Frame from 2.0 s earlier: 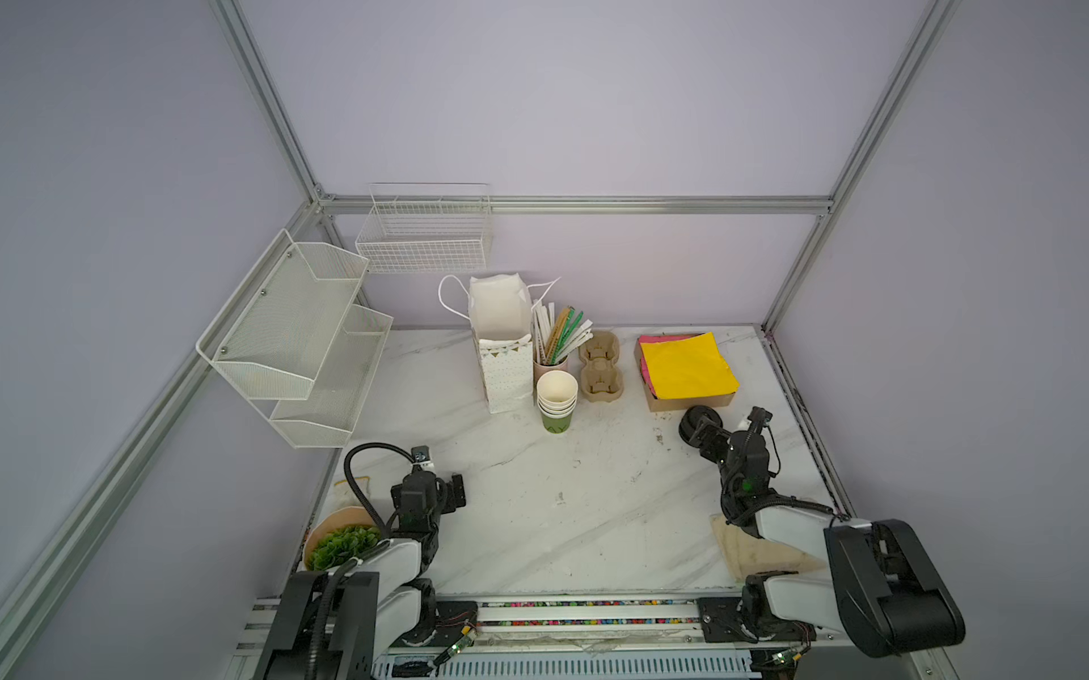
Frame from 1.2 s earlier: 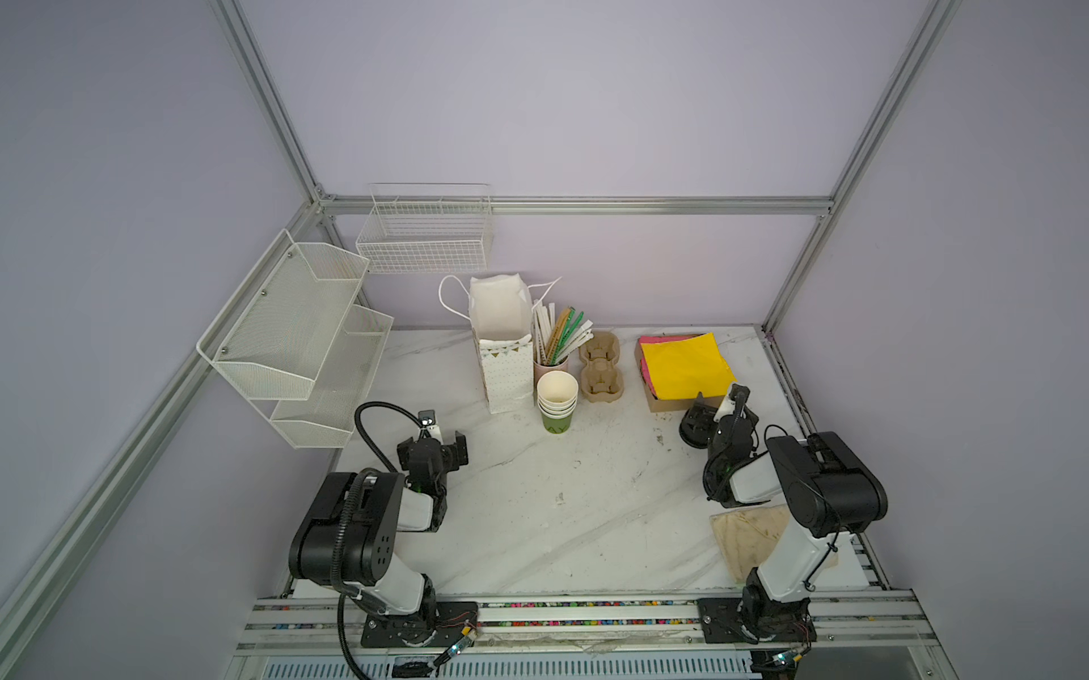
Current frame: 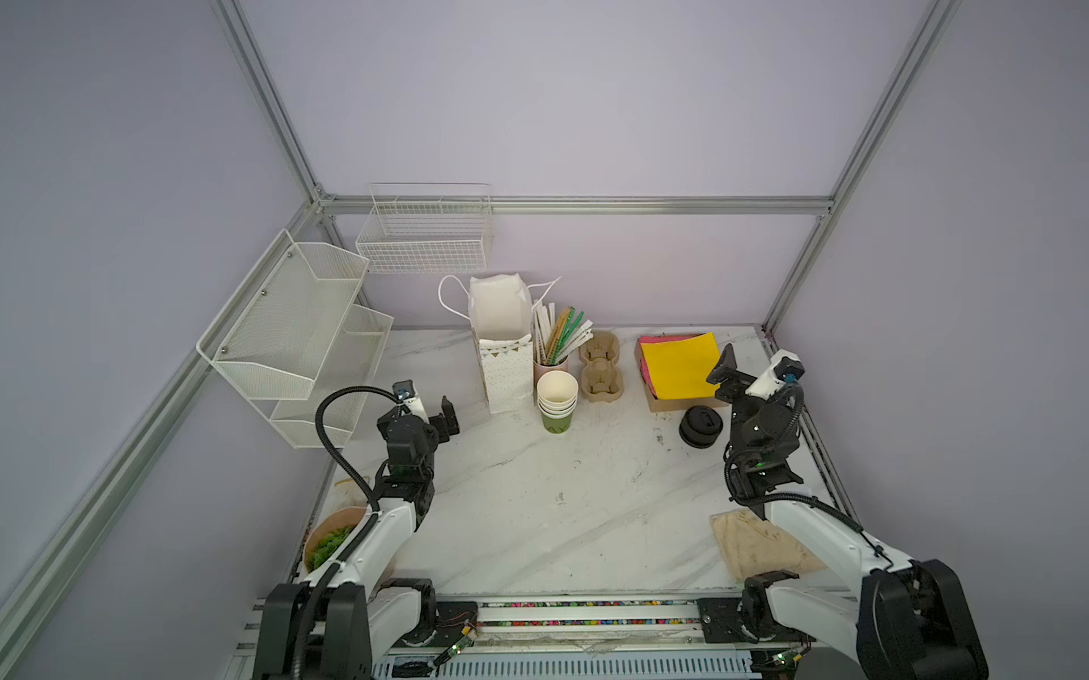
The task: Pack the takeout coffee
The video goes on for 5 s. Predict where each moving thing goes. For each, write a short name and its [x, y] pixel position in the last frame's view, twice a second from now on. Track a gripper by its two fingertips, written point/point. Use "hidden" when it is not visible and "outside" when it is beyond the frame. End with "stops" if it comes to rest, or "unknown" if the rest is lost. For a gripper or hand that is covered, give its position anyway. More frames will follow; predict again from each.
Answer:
robot's left gripper: [398, 409]/[444, 399] [420, 405]/[461, 391] [483, 393]/[526, 388] [513, 385]/[548, 386] [528, 386]/[549, 387] [536, 389]/[543, 390] stops
robot's right gripper: [727, 346]/[772, 361] [707, 318]/[740, 335] [666, 355]/[705, 369] [659, 369]/[700, 380] [654, 374]/[694, 383] [644, 378]/[681, 385] [620, 391]/[651, 399] [586, 406]/[614, 415] [577, 404]/[603, 415] stops

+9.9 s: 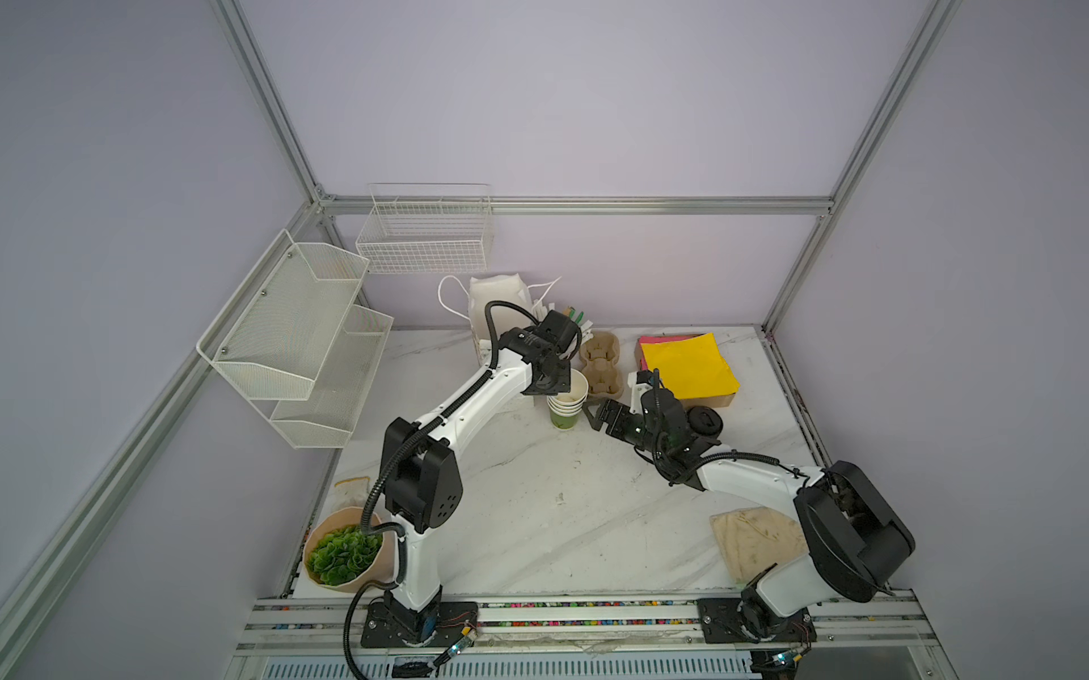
black paper cup: [568, 389] [567, 391] [567, 391] [567, 389] [568, 376] [568, 361] [566, 345] [565, 357] [568, 399] [580, 451] [590, 477]
robot's left gripper: [549, 386]/[552, 385] [549, 386]/[551, 386] [549, 386]/[550, 386] [549, 385]/[550, 385] [548, 371]/[549, 370] [546, 361]/[547, 361] [543, 342]/[544, 342] [543, 332]/[544, 331] [546, 386]/[548, 386] [557, 452]/[558, 452] [569, 469]/[570, 469]
robot's right gripper: [583, 406]/[609, 417] [582, 409]/[607, 420] [582, 409]/[608, 420] [583, 406]/[609, 417] [580, 403]/[606, 414] [580, 405]/[605, 416] [578, 408]/[604, 420] [574, 414]/[600, 425] [578, 411]/[604, 422] [624, 390]/[656, 407] [684, 403]/[721, 427]

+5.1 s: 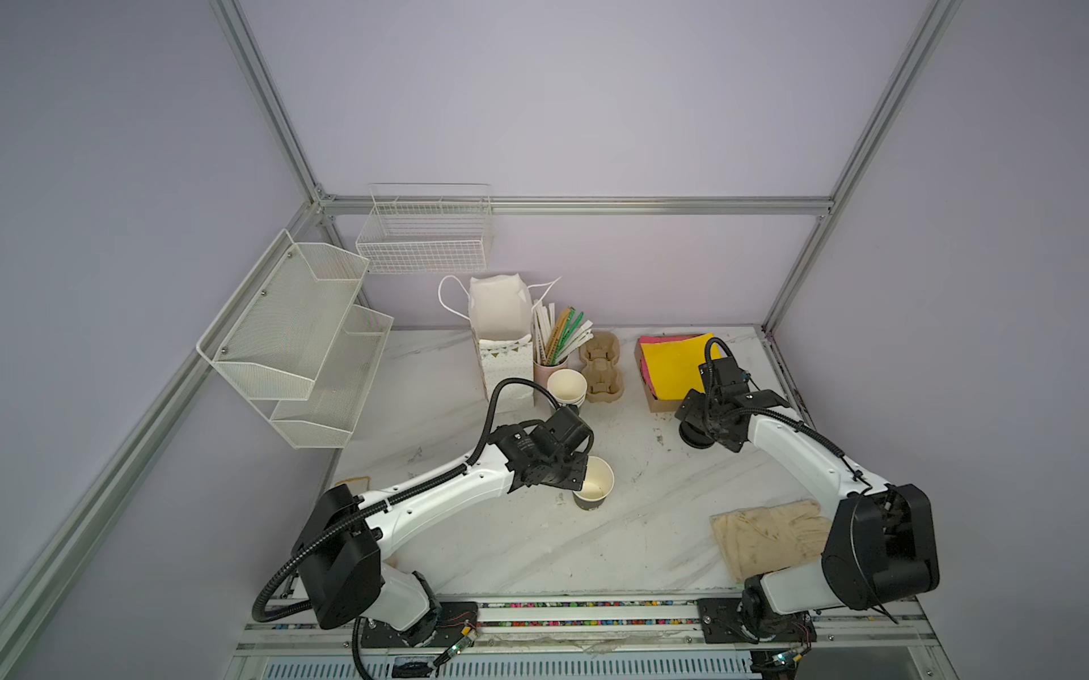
robot's left gripper: [571, 472]/[573, 472] [572, 474]/[575, 475] [553, 469]/[579, 476] [526, 429]/[564, 439] [521, 428]/[559, 438] [518, 431]/[557, 441] [516, 432]/[555, 441] [516, 432]/[555, 441] [501, 428]/[550, 434] [473, 417]/[522, 419] [457, 427]/[506, 431]

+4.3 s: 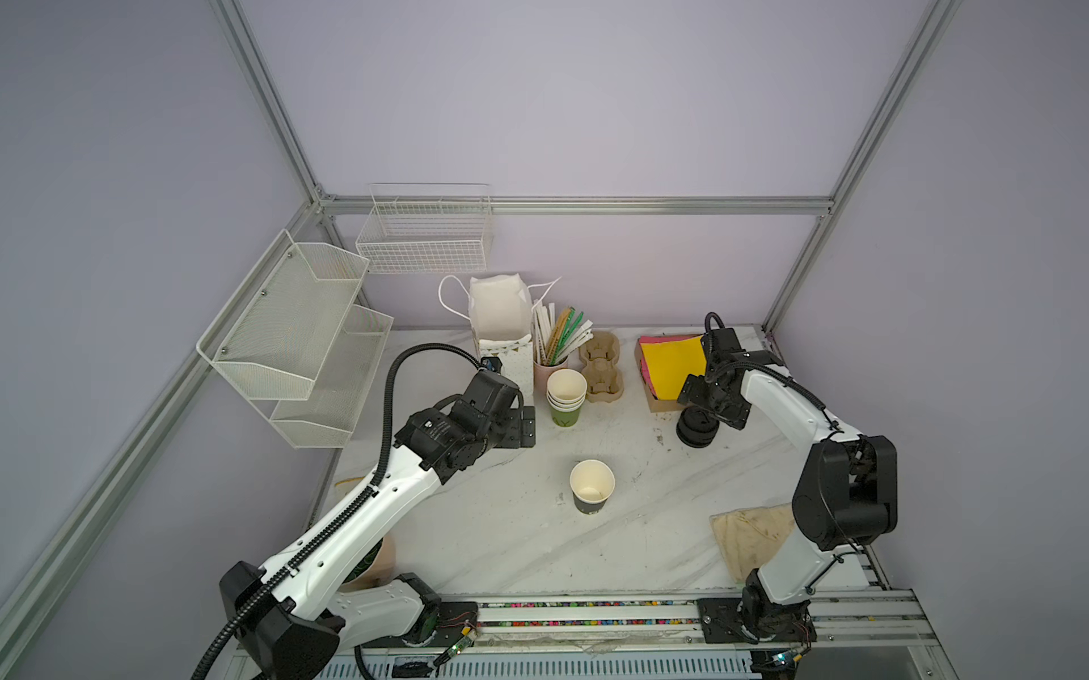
robot's left gripper: [481, 421]/[530, 421] [459, 428]/[508, 431] [454, 427]/[503, 431] [450, 427]/[500, 431] [449, 426]/[498, 431] [449, 426]/[498, 431] [449, 426]/[498, 431] [449, 426]/[498, 431] [466, 431]/[514, 440] [545, 386]/[590, 392] [607, 397]/[649, 397]

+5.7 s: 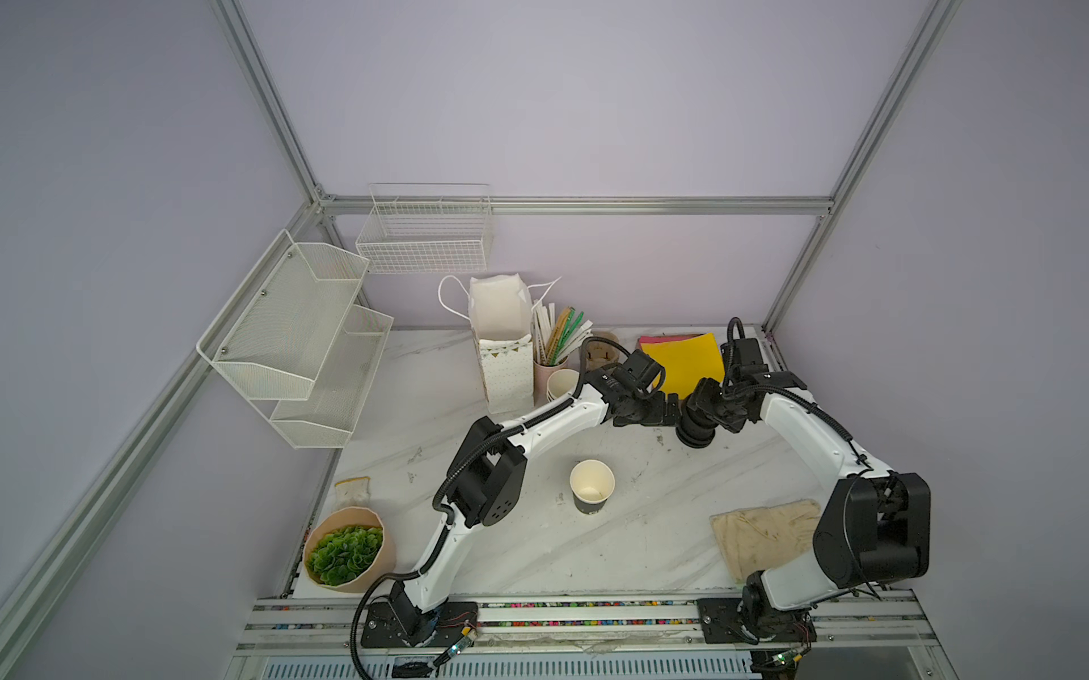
black cup lid: [708, 401] [710, 403] [711, 403] [711, 403] [701, 401] [611, 433] [594, 467] [590, 478] stops
black cup lid: [703, 406] [703, 408] [694, 413] [650, 437] [650, 437] hidden hidden hidden hidden hidden hidden
robot's left gripper: [640, 418]/[681, 416] [646, 420]/[685, 416] [650, 418]/[689, 412] [647, 416]/[685, 411] [587, 314]/[637, 315] [475, 386]/[529, 392] [430, 427]/[485, 432] [428, 438]/[482, 443] stops
robot's right gripper: [692, 402]/[717, 418] [693, 404]/[719, 420] [695, 405]/[720, 421] [695, 405]/[719, 421] [688, 398]/[714, 411] [599, 433]/[630, 433] [579, 473]/[611, 468] [582, 478]/[613, 473] stops

